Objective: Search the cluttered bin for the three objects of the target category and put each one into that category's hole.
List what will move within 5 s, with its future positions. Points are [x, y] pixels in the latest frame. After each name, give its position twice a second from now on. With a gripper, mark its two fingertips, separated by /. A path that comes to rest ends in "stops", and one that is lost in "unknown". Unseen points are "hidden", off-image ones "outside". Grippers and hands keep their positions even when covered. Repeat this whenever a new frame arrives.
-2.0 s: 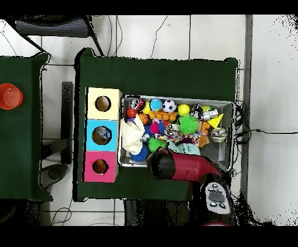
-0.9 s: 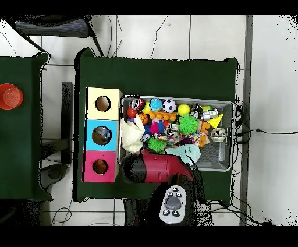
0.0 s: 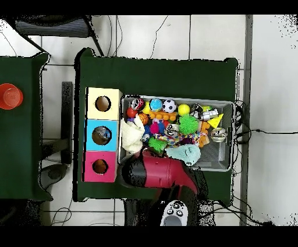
mint green cloth: [183, 154] [183, 154] [183, 154] [183, 154] [183, 154] [183, 155] [186, 154] [189, 153] [199, 148] [205, 144] [210, 137]
gripper: [157, 150]/[166, 153] [162, 150]/[171, 154] [165, 149]/[173, 153] [164, 149]/[172, 153] [166, 152]/[167, 152] [167, 153]/[167, 153] [186, 154]/[186, 154] [207, 148]/[207, 148] [215, 140]/[215, 140] [222, 130]/[222, 130] [230, 124]/[233, 125]

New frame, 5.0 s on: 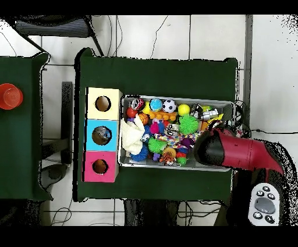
gripper: [230, 124]/[233, 125] [229, 126]/[239, 131] [220, 129]/[229, 134] [202, 129]/[210, 134] [182, 133]/[190, 137] [163, 152]/[172, 152] [160, 153]/[169, 152] [166, 146]/[175, 145] [171, 140]/[180, 139] [170, 139]/[178, 138] [163, 142]/[172, 140]

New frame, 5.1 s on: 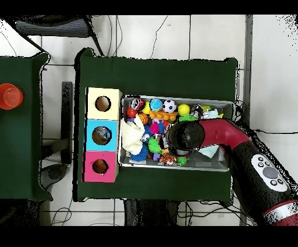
gripper: [163, 144]/[172, 142] [163, 144]/[172, 142] [163, 144]/[172, 142] [167, 147]/[176, 145] [172, 149]/[180, 147] [173, 153]/[182, 151] [173, 161]/[181, 159] [173, 164]/[181, 162] [169, 154]/[177, 152] [165, 151]/[173, 150] [158, 158]/[166, 155]

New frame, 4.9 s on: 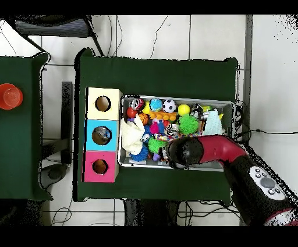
orange striped tiger toy: [167, 157] hidden hidden hidden hidden hidden hidden [177, 159] [172, 159] [164, 157] [155, 150]
gripper: [163, 153]/[171, 151] [155, 160]/[163, 157] [156, 159]/[164, 156] [162, 154]/[170, 151] [171, 161]/[179, 158] [173, 164]/[182, 162] [174, 163]/[182, 162] [178, 158]/[179, 158] [175, 158]/[176, 158] [167, 159]/[167, 159] [159, 154]/[159, 154]

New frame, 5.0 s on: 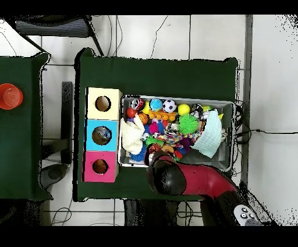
orange striped tiger toy: [154, 150] [150, 143] [140, 148] [129, 165] [118, 179] [106, 186] [99, 184] [98, 184] [96, 184] [94, 182] [93, 180]
gripper: [157, 152]/[158, 152] [154, 145]/[154, 145] [144, 149]/[144, 149] [131, 168]/[131, 168] [120, 184]/[120, 184] [107, 192]/[107, 192] [101, 186]/[101, 186] [99, 187]/[99, 187] [97, 187]/[97, 187] [95, 186]/[95, 186] [94, 184]/[94, 184]

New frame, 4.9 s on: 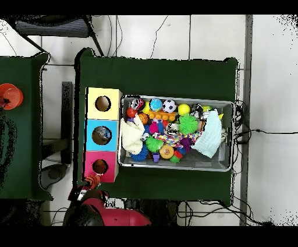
orange striped tiger toy: [93, 181] [95, 173] [94, 168] [98, 167] hidden hidden hidden hidden hidden hidden hidden
gripper: [94, 185]/[94, 185] [95, 177]/[95, 177] [92, 172]/[96, 173] [87, 172]/[96, 175] [92, 166]/[102, 169] [107, 159]/[116, 162] [119, 146]/[128, 149] [130, 140]/[139, 143] [136, 143]/[145, 146] [135, 143]/[143, 145] [136, 142]/[136, 142]

